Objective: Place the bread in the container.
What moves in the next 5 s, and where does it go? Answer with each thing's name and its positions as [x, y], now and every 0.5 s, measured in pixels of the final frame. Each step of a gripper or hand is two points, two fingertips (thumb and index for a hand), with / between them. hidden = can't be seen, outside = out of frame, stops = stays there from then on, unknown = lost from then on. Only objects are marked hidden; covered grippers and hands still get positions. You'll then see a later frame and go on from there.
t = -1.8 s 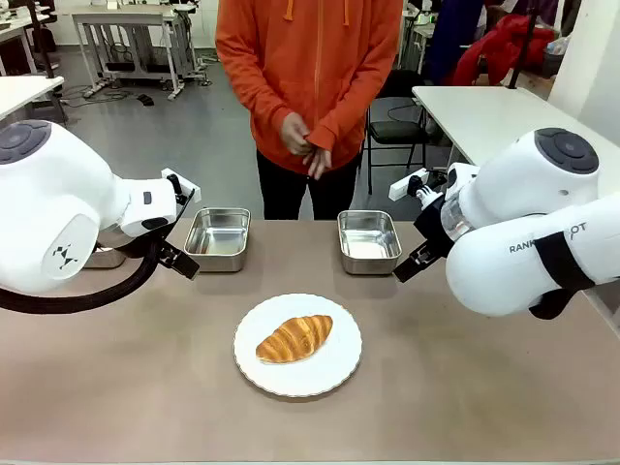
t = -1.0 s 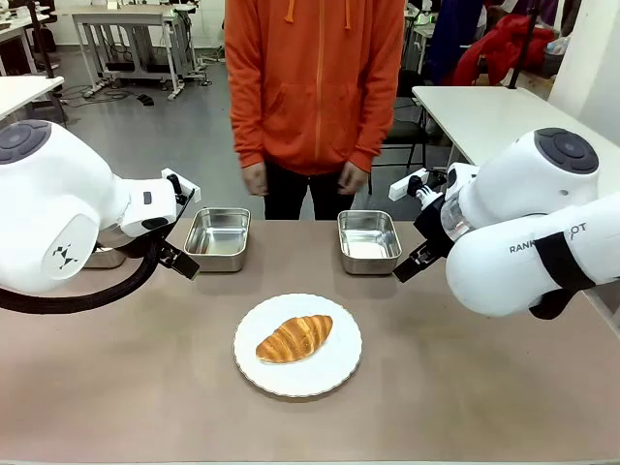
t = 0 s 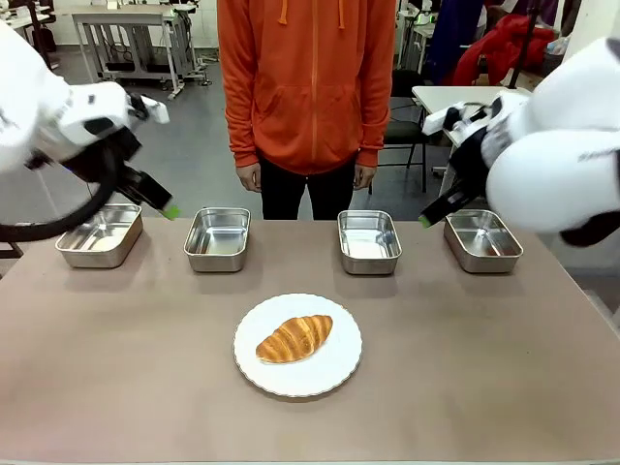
robot's left gripper: [179, 219]/[149, 203] [71, 184]/[61, 173] [36, 177]/[32, 166] [18, 164]/[18, 157] outside outside outside stops
robot's right gripper: [459, 200]/[426, 220] [537, 177]/[514, 195] [548, 176]/[529, 194] [563, 170]/[546, 185] [596, 151]/[587, 161] [614, 146]/[605, 152] [617, 146]/[609, 150] stops

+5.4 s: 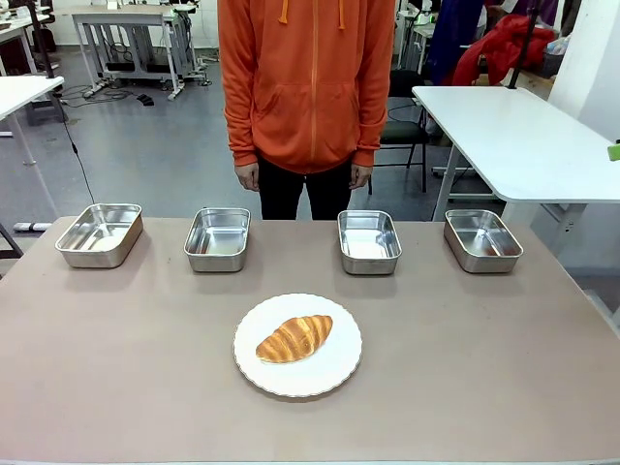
hand on the right: [352, 181]/[350, 188] [354, 182]/[351, 189] [354, 182]/[351, 188] [354, 181]/[351, 188] [355, 181]/[352, 188] [355, 181]/[352, 188] [354, 181]/[351, 188] [354, 181]/[351, 188] [354, 181]/[351, 188] [354, 181]/[351, 188] [383, 185]/[386, 193]

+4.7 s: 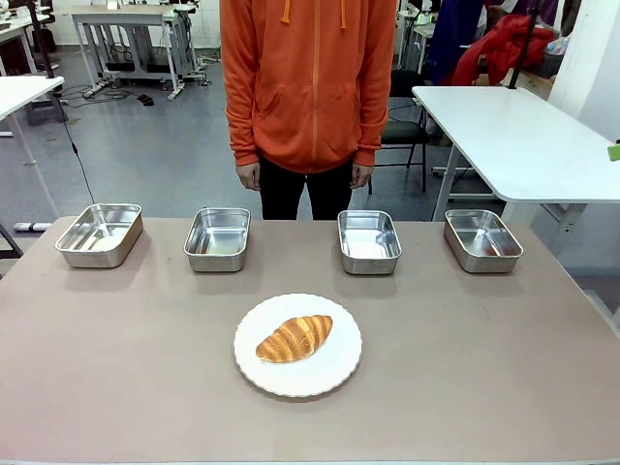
hand on the left: [258, 184]/[259, 190] [262, 182]/[263, 189] [273, 181]/[275, 188] [292, 181]/[293, 188] [290, 180]/[291, 187] [274, 180]/[275, 188] [253, 182]/[255, 189] stops
hand on the right: [354, 181]/[351, 188] [402, 187]/[410, 196] [440, 196]/[457, 205] [448, 203]/[469, 210] [448, 203]/[469, 210] [449, 201]/[469, 210] [444, 199]/[469, 210] stops
robot's right gripper: [618, 147]/[610, 152] [618, 147]/[610, 152] [618, 147]/[610, 152] [618, 147]/[610, 152] [618, 147]/[610, 152] [607, 126]/[600, 133] [502, 74]/[511, 87] [372, 109]/[394, 129] [361, 123]/[383, 143] [348, 150]/[365, 170] [299, 221]/[309, 247]

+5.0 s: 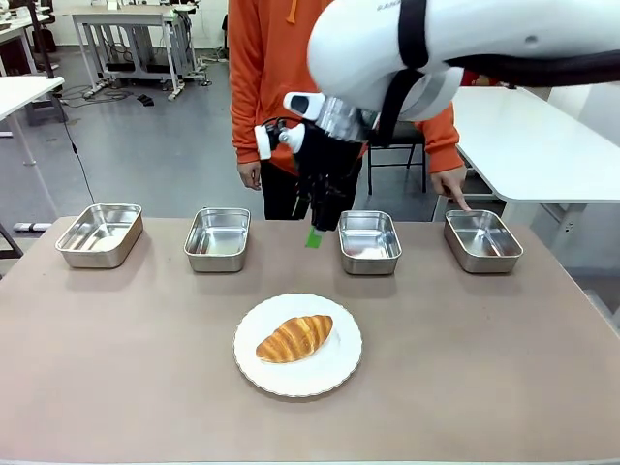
golden croissant: [294, 339] [294, 339] [294, 339] [294, 339] [294, 339] [294, 339] [294, 339] [294, 339] [294, 339] [294, 338] [322, 304]
robot's right gripper: [299, 221]/[309, 247] [275, 267]/[289, 295] [279, 283]/[293, 311] [278, 280]/[291, 309] [287, 295]/[303, 329] [296, 306]/[311, 343] [293, 310]/[308, 348] [290, 323]/[305, 360] [291, 334]/[302, 359] [294, 337]/[301, 355] [291, 328]/[297, 344]

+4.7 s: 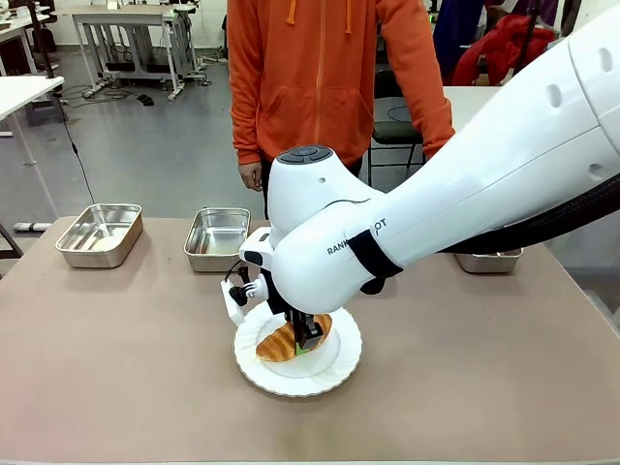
golden croissant: [294, 337] [342, 281] [390, 225] [421, 192] [429, 191] [460, 196] [483, 205] [486, 216] [487, 224] [483, 231] [476, 240]
robot's right gripper: [293, 337]/[300, 353] [290, 296]/[293, 313] [364, 216]/[356, 230] [438, 195]/[422, 203] [429, 193]/[413, 201] [474, 191]/[456, 195] [488, 207]/[470, 208] [489, 220]/[472, 220] [494, 227]/[468, 227] [496, 224]/[465, 224] [502, 224]/[464, 224]

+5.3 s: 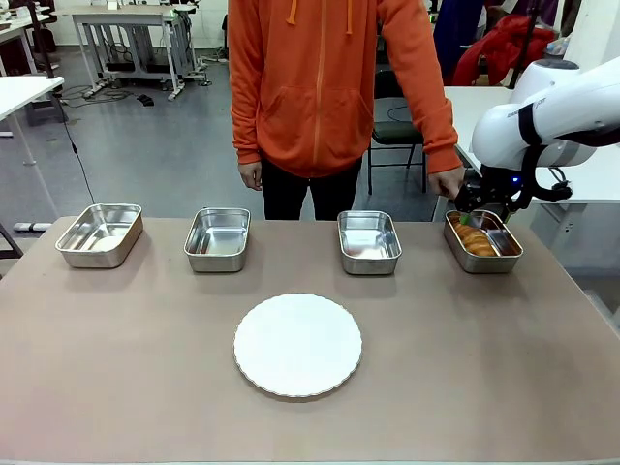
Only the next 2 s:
hand on the right: [441, 195]/[462, 208] [403, 192]/[416, 201] [376, 190]/[383, 196] [368, 187]/[370, 193] [359, 184]/[357, 191]
robot's right gripper: [502, 223]/[463, 223] [502, 223]/[463, 223] [499, 203]/[458, 201] [506, 215]/[459, 215] [504, 239]/[458, 245]

